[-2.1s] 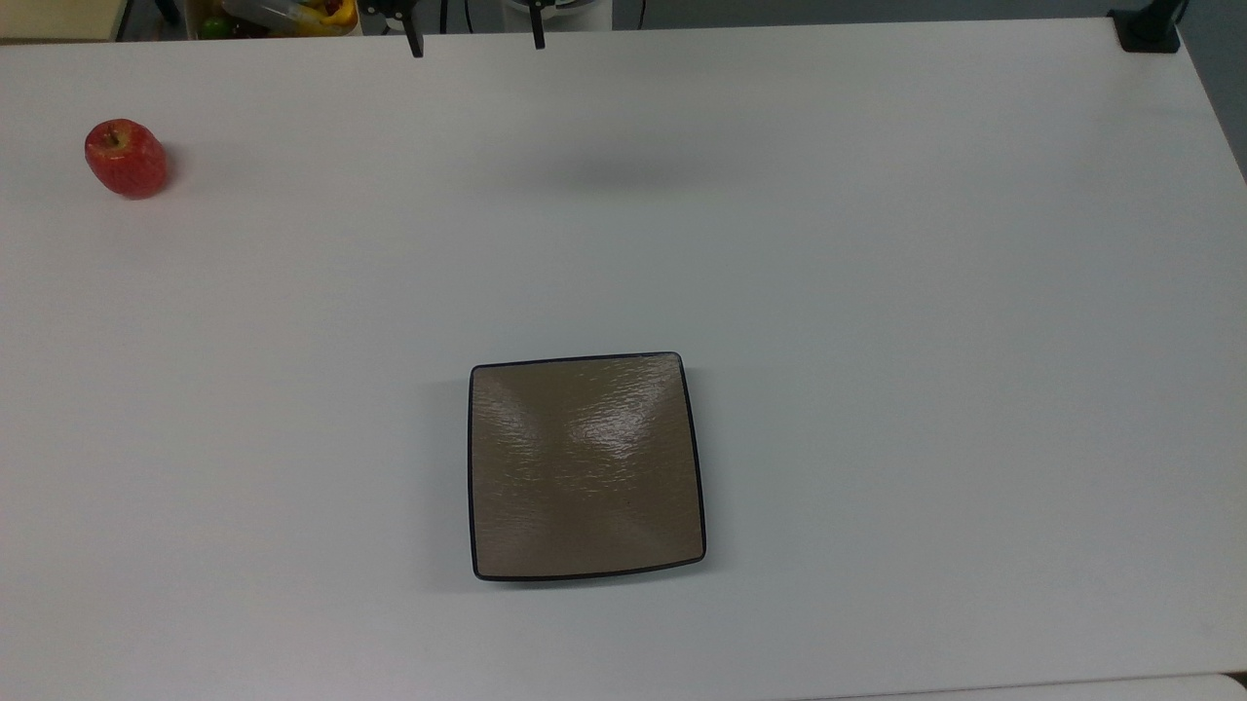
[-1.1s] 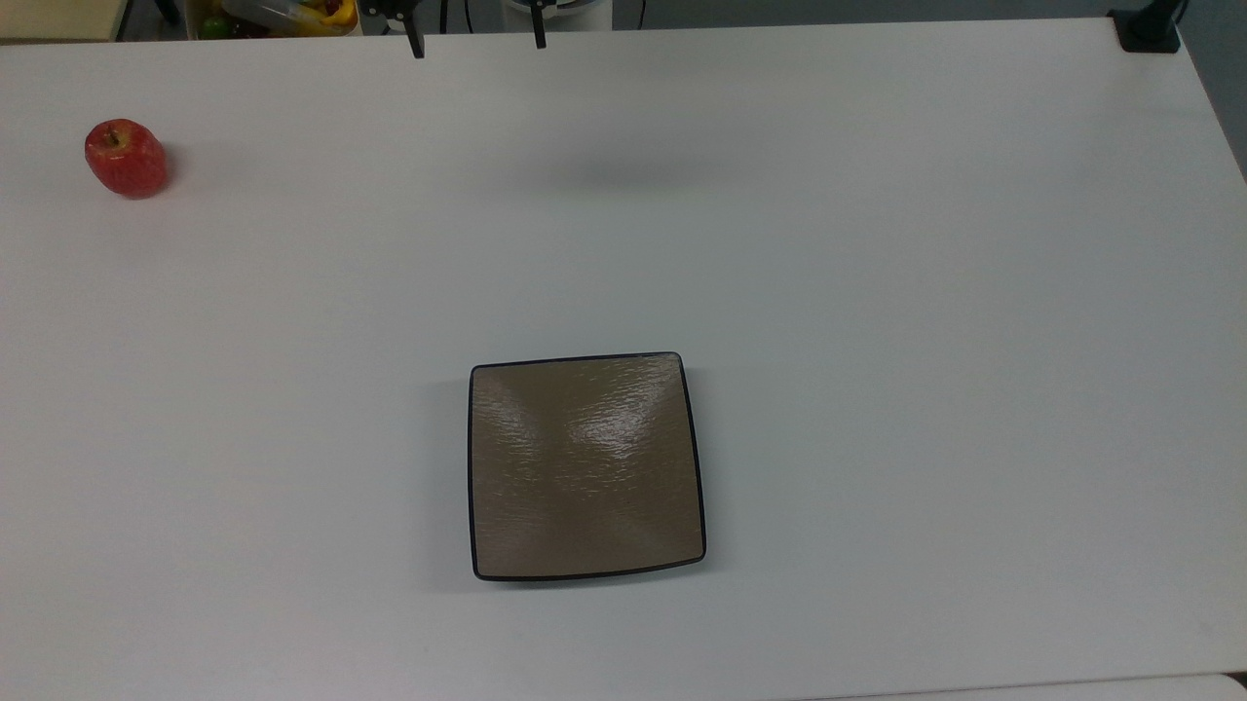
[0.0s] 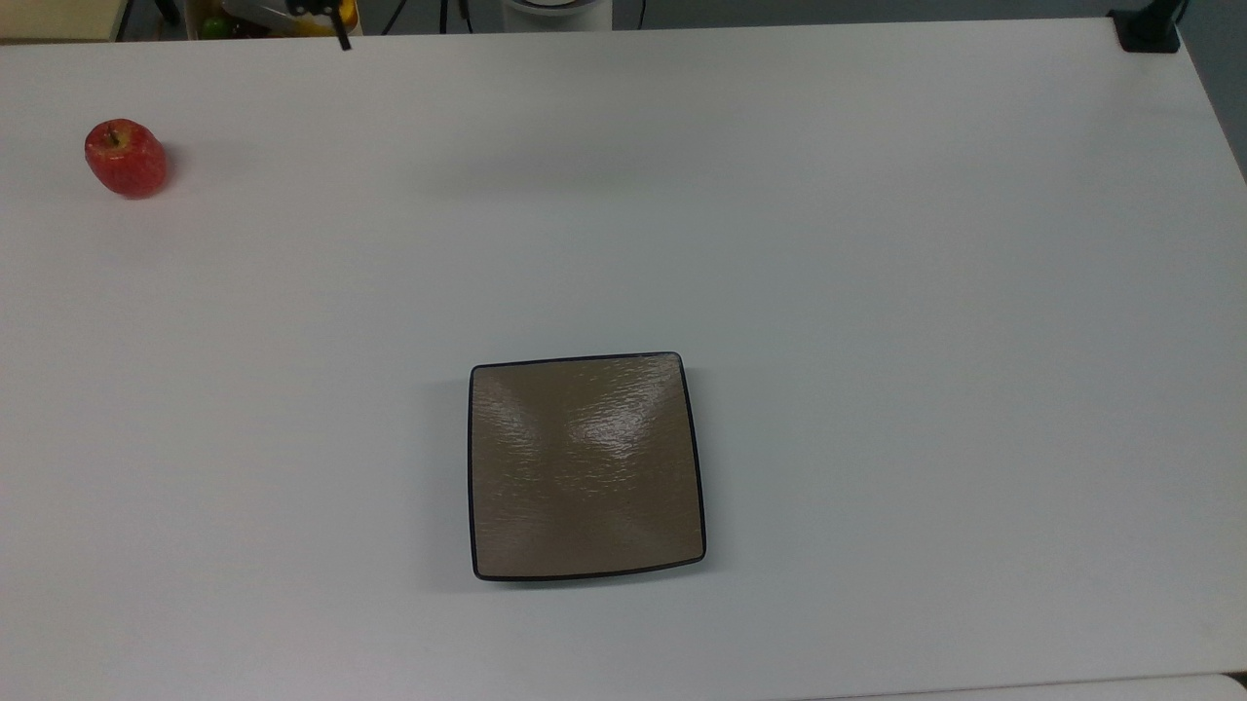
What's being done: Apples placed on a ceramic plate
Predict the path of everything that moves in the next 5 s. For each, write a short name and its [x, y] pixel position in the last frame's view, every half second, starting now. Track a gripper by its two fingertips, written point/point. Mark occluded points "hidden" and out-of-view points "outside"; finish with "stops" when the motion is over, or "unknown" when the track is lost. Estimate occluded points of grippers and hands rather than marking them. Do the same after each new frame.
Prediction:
red apple: [127, 158] [127, 158] [127, 158] [127, 158] [127, 158] [127, 158] [131, 156] [131, 156] [124, 117] [190, 42] [301, 16]
gripper: [348, 40]/[456, 12] [201, 2]/outside [48, 28]/[162, 15] [23, 106]/[127, 98] [60, 130]/[153, 118] [81, 155]/[168, 143] [90, 156]/[168, 144] [94, 156]/[161, 145] [78, 124]/[149, 114] [139, 35]/[217, 17] outside

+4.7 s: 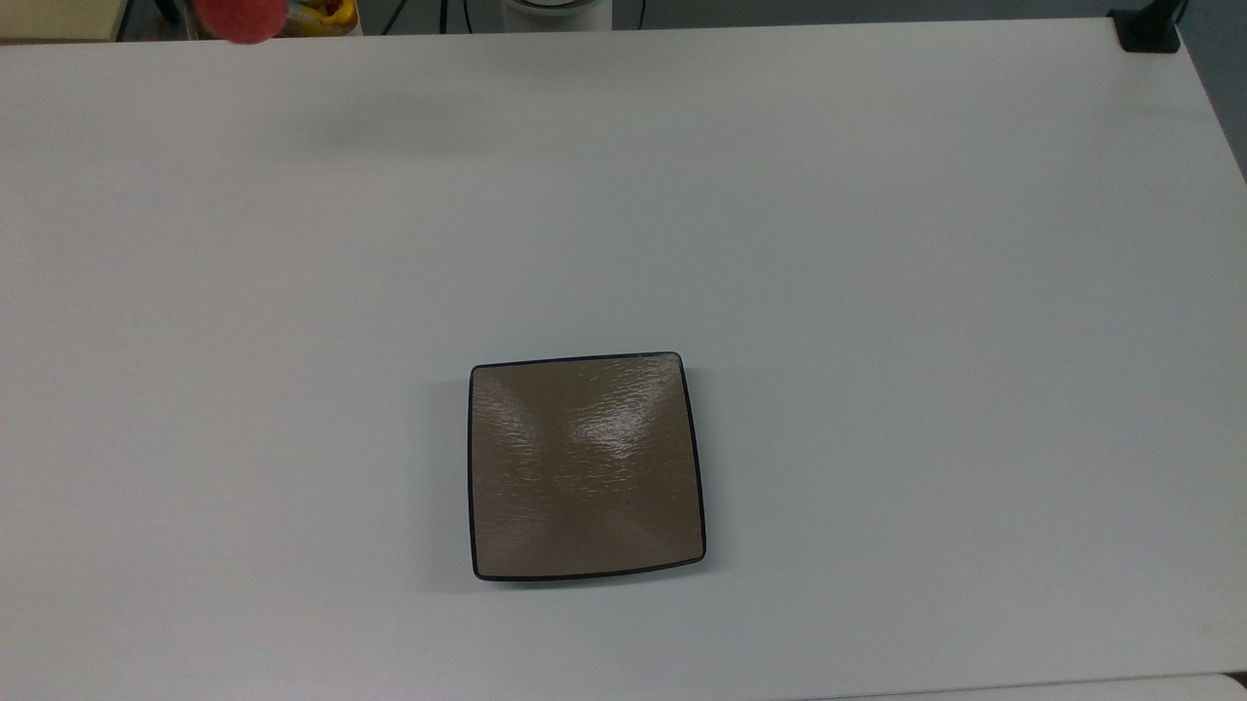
red apple: [238, 0] [350, 28] [424, 158] [491, 310] [542, 401] [563, 442] [576, 451] stops
gripper: [194, 0]/outside [319, 15]/[402, 3] [375, 130]/[458, 138] [455, 304]/[529, 325] [510, 383]/[578, 413] [538, 423]/[604, 452] [550, 435]/[613, 463] [548, 435]/[619, 465] [533, 432]/[617, 467] [527, 412]/[618, 448] [448, 188]/[546, 234]

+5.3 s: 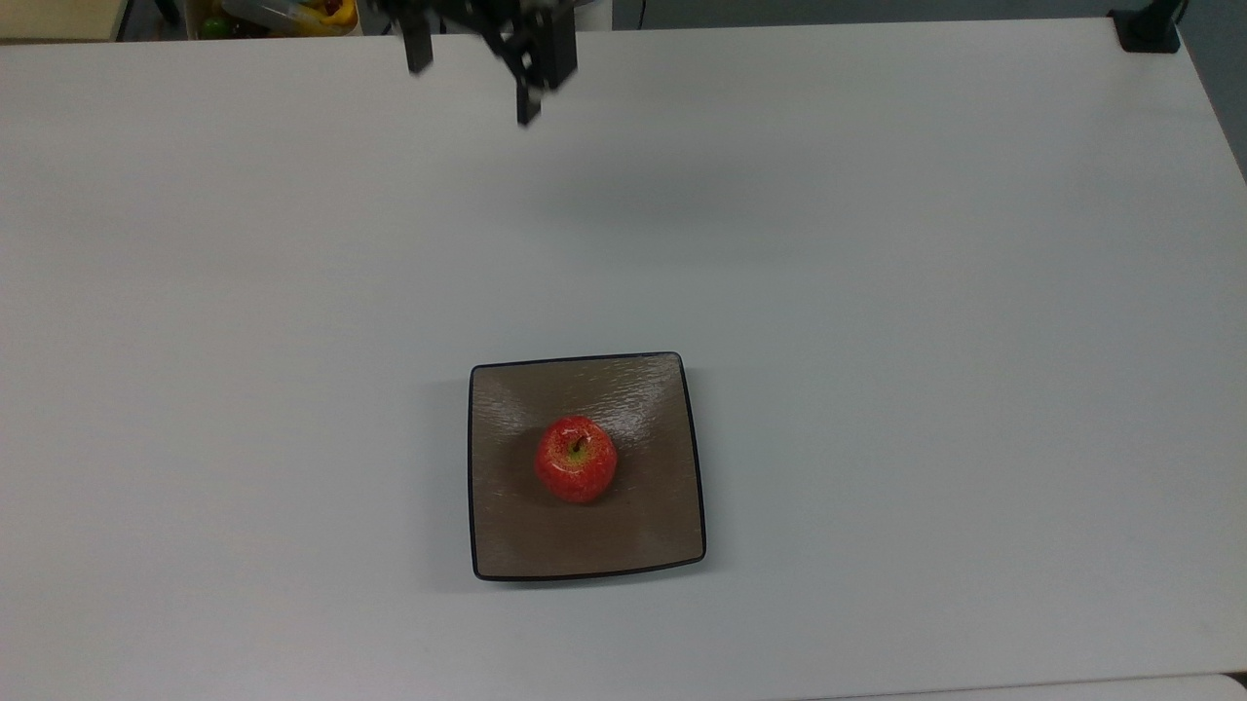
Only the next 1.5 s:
gripper: [423, 64]/[522, 112] outside/[543, 8] outside [456, 41]/[566, 35]

